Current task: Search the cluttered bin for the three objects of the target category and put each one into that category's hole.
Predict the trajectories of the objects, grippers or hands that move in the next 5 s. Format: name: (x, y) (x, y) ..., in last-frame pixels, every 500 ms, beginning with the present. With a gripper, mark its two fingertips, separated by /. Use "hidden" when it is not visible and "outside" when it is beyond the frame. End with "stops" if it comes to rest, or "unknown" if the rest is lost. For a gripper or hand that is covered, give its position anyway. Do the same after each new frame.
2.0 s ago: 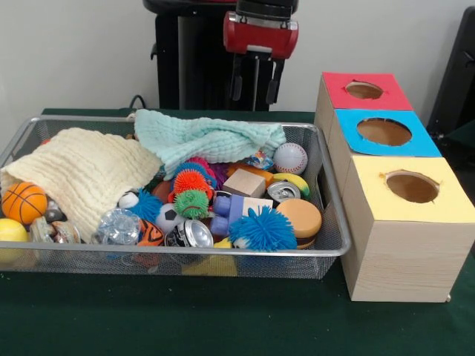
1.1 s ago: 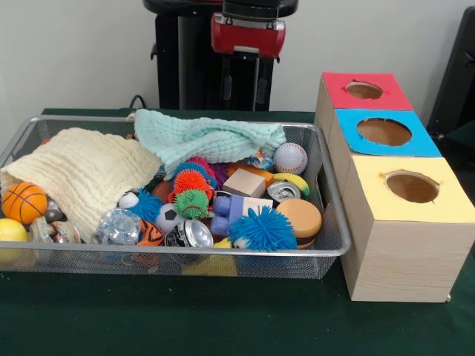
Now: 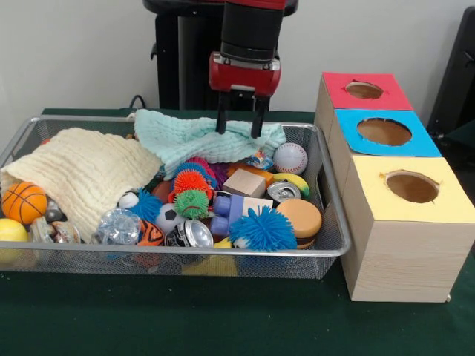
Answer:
gripper: (253, 134)/(228, 131) (223, 136)/(197, 131) (199, 144)/(171, 138) (170, 165)/(142, 158) (148, 189)/(120, 183) (135, 204)/(108, 197) (124, 219)/(96, 213) (122, 229)/(93, 223) (125, 230)/(95, 225) (125, 232)/(96, 227) (122, 233)/(95, 228)

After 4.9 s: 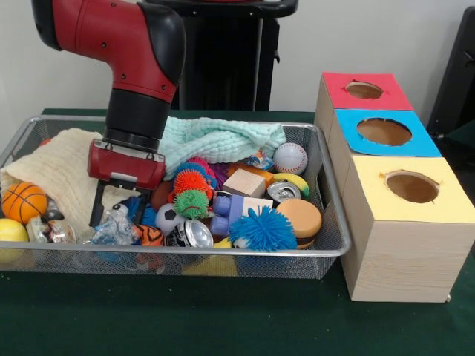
clear plastic bottle with blue label: (111, 237) (113, 237) (115, 237) (119, 233) (124, 228) (121, 228) stops
gripper: (124, 233)/(95, 228) (102, 232)/(102, 232) (104, 232)/(104, 232) (107, 228)/(107, 228) (114, 215)/(114, 215) (121, 193)/(121, 193) (130, 147)/(130, 147) (99, 132)/(99, 132) (58, 132)/(58, 132) (89, 152)/(51, 139) (106, 163)/(66, 153)

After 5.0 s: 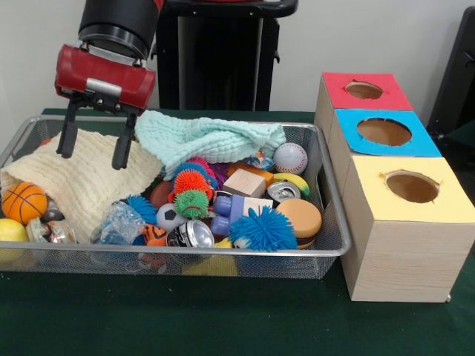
gripper: (106, 164)/(66, 154) (133, 177)/(93, 171) (164, 197)/(127, 194) (176, 208)/(140, 205) (186, 204)/(149, 199) (160, 189)/(122, 181) (120, 197)/(81, 187) (107, 222)/(71, 213) (117, 228)/(82, 221) (127, 235)/(94, 231) (132, 239)/(100, 236)

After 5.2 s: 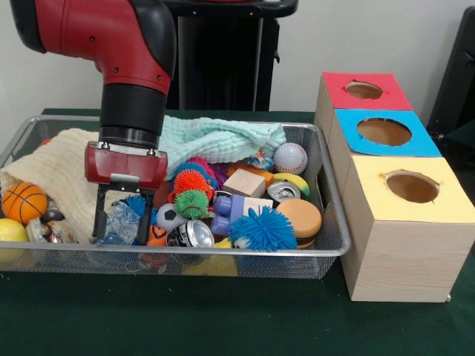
clear plastic bottle with blue label: (118, 231) (117, 233) (118, 234) (120, 233) (108, 227) (106, 226) (104, 225) (109, 193) (132, 168) (166, 154) (189, 144)
gripper: (132, 241)/(100, 238) (133, 243)/(102, 241) (134, 246)/(103, 244) (139, 245)/(108, 243) (135, 244)/(112, 243) (124, 242)/(123, 242) (123, 241)/(122, 241) (123, 217)/(122, 217) (152, 182)/(151, 182) (182, 171)/(181, 171) (203, 159)/(202, 159)

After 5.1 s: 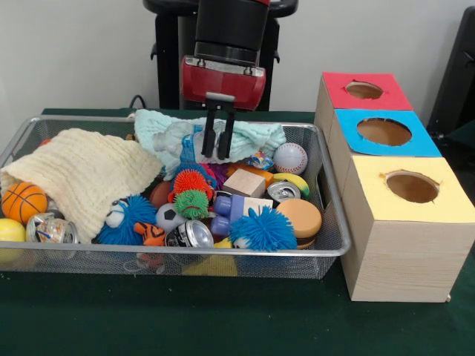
clear plastic bottle with blue label: (193, 142) (202, 136) (216, 123) (242, 112) (270, 107) (306, 102) (339, 99) (356, 102) (355, 108) (362, 116) (361, 118)
gripper: (210, 157)/(210, 157) (219, 151)/(218, 151) (229, 140)/(228, 139) (257, 125)/(257, 125) (285, 121)/(284, 121) (315, 116)/(314, 115) (367, 109)/(366, 109) (368, 114)/(368, 114) (367, 124)/(366, 124) (387, 137)/(366, 132) (386, 143)/(356, 136)

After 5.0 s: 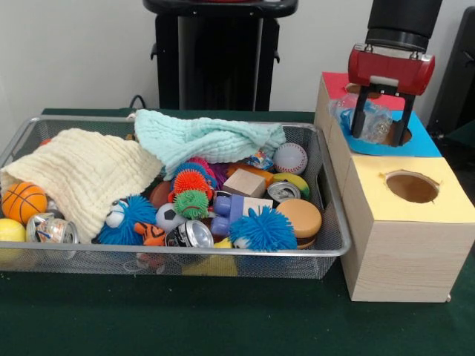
clear plastic bottle with blue label: (361, 118) (357, 120) (349, 123) (330, 139) (301, 184) (304, 182) stops
gripper: (385, 143)/(355, 136) (380, 146)/(351, 139) (375, 150)/(346, 142) (369, 149)/(340, 141) (371, 148)/(342, 140) (377, 146)/(347, 139) (339, 147)/(310, 139) (305, 153)/(277, 145) (298, 170)/(270, 163) (306, 186)/(279, 179) (315, 196)/(289, 190)

